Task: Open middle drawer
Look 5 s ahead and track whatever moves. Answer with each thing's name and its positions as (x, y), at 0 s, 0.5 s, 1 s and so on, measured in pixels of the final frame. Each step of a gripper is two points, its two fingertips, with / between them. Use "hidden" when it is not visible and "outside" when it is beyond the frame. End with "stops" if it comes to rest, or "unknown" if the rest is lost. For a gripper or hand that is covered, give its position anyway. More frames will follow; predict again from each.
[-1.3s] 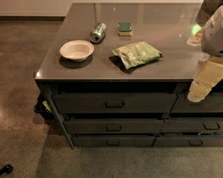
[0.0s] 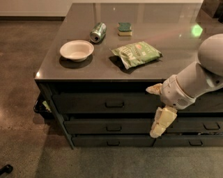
robot gripper: (146, 90)/(153, 136) (146, 96)/(152, 140) (143, 108)/(147, 150) (139, 120)/(141, 158) (135, 122)/(136, 160) (133, 121)/(134, 157) (133, 121)/(133, 157) (135, 117)/(132, 152) (138, 114)/(130, 146) (134, 115)/(128, 147) (130, 115)/(125, 147)

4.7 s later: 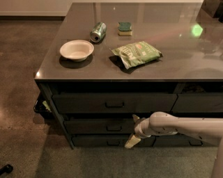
dark gray drawer with handle: (114, 125) (114, 125) (114, 125) (114, 125) (114, 125) (114, 125) (114, 127) (114, 130) (114, 133) (114, 138) (114, 142)
robot gripper: (133, 115)/(127, 147) (128, 115)/(123, 147) (124, 115)/(120, 146) (123, 115)/(119, 146) (123, 115)/(119, 145) (124, 116)/(121, 147) (125, 120)/(123, 151) (127, 124)/(126, 157) (129, 129)/(130, 162) (133, 136)/(134, 172) (135, 141)/(136, 177)

